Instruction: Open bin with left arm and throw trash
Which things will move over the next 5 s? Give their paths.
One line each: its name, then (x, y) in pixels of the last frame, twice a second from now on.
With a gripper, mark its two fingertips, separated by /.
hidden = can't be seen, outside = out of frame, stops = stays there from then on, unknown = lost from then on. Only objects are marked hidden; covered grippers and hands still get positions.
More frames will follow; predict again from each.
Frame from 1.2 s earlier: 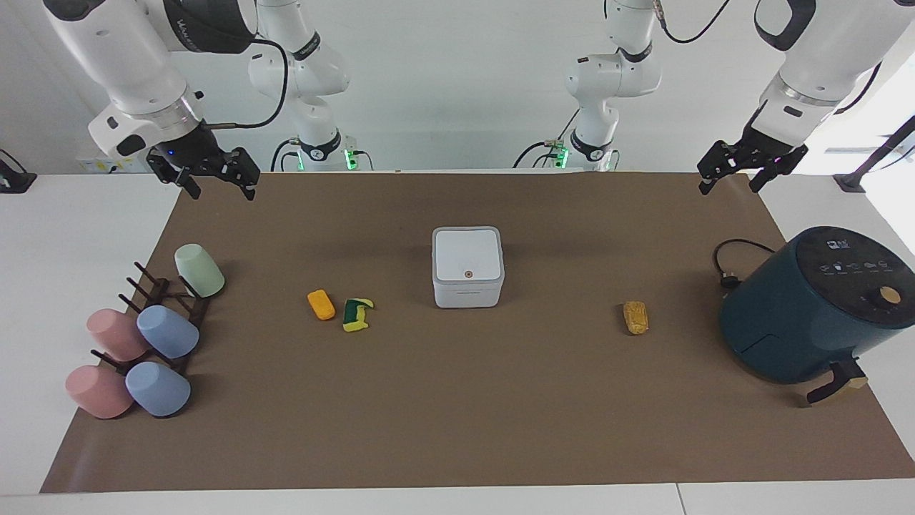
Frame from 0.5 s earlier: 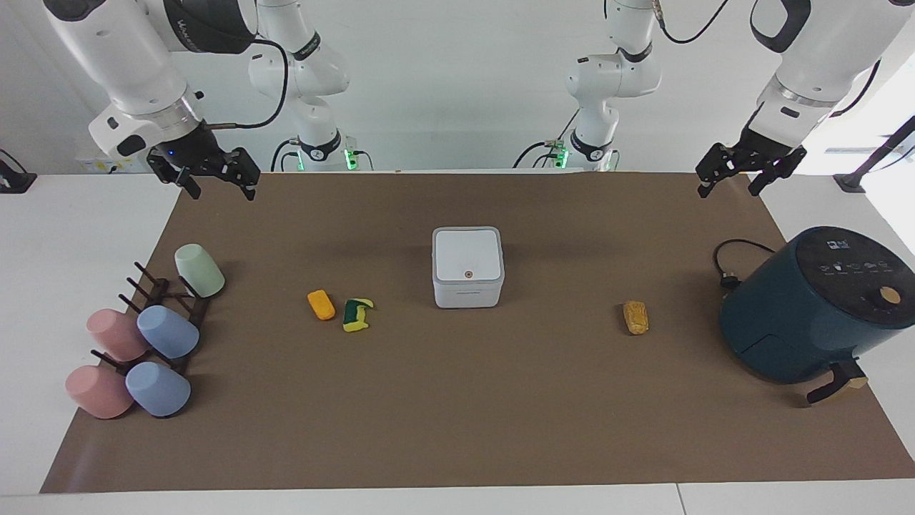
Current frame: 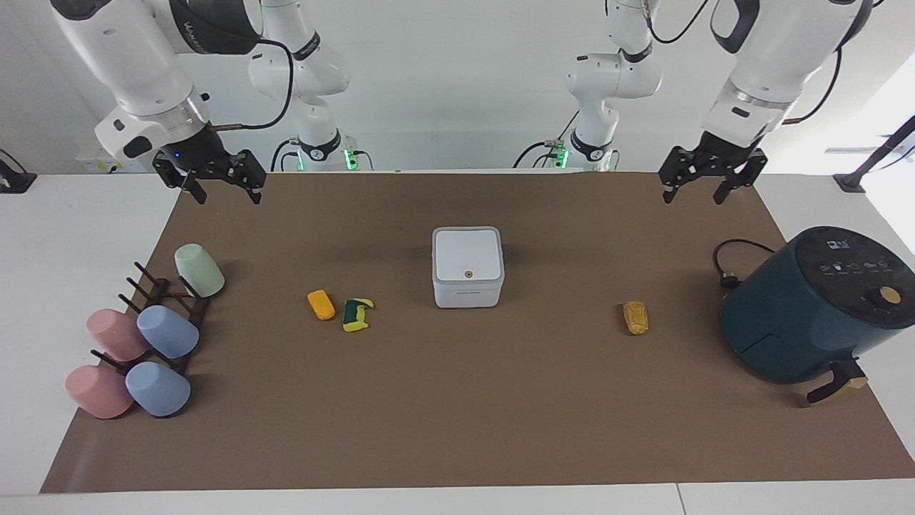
green and yellow sponge: (356, 315) (356, 315) (356, 315) (356, 315) (356, 311) (356, 303) (436, 266) (468, 259) (463, 285) stops
robot's left gripper: (612, 215)/(641, 217) (525, 245)/(526, 245) (476, 276)/(477, 277) (471, 277)/(472, 277) (474, 268)/(475, 268) (532, 225)/(532, 225) (578, 223)/(601, 222) (631, 251)/(673, 249) (639, 302)/(678, 299) (625, 321)/(660, 319) (630, 316)/(647, 315)
robot's right gripper: (239, 230)/(289, 227) (317, 295)/(360, 292) (334, 309)/(369, 305) (342, 323)/(374, 320) (355, 324)/(360, 323) (355, 309)/(357, 309) (431, 274)/(433, 274) (462, 262)/(475, 262) (418, 270)/(460, 273) (326, 310)/(369, 303) (320, 320)/(358, 304)

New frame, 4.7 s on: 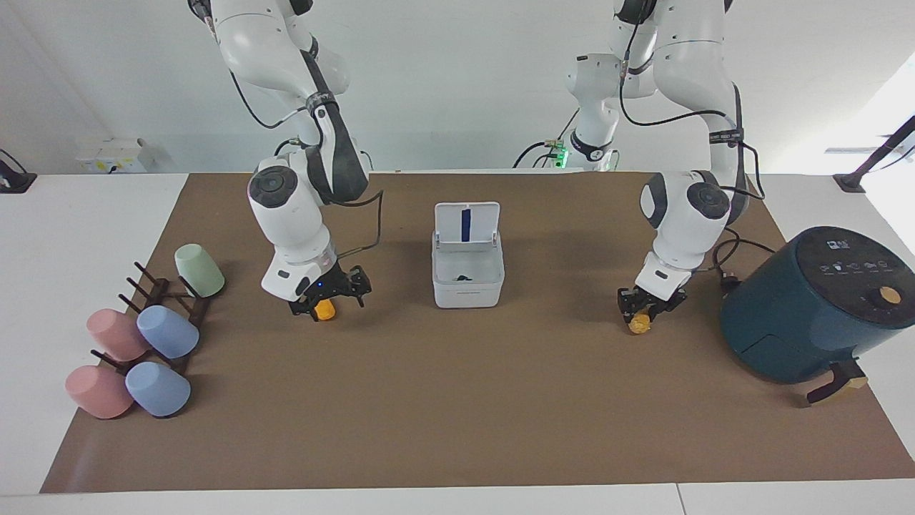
orange cylinder: (322, 305) (322, 305) (322, 305) (322, 302) (310, 293) (345, 285) (446, 258) (458, 257) (453, 264) stops
golden-brown bread piece: (639, 319) (632, 298) (540, 267) (489, 246) hidden (478, 280) stops
robot's left gripper: (628, 322)/(650, 321) (620, 301)/(638, 301) (531, 271)/(549, 272) (480, 250)/(497, 252) (466, 242)/(507, 249) (552, 231)/(596, 233) (642, 233)/(686, 234) (701, 208)/(748, 209) (708, 198)/(757, 200) (703, 195)/(751, 197) (710, 189)/(759, 190)
robot's right gripper: (318, 318)/(360, 305) (316, 319)/(353, 303) (314, 319)/(343, 305) (318, 314)/(334, 307) (306, 302)/(325, 297) (345, 290)/(363, 288) (448, 265)/(466, 265) (454, 263)/(485, 264) (353, 262)/(398, 269) (205, 219)/(255, 226) (180, 195)/(229, 201)

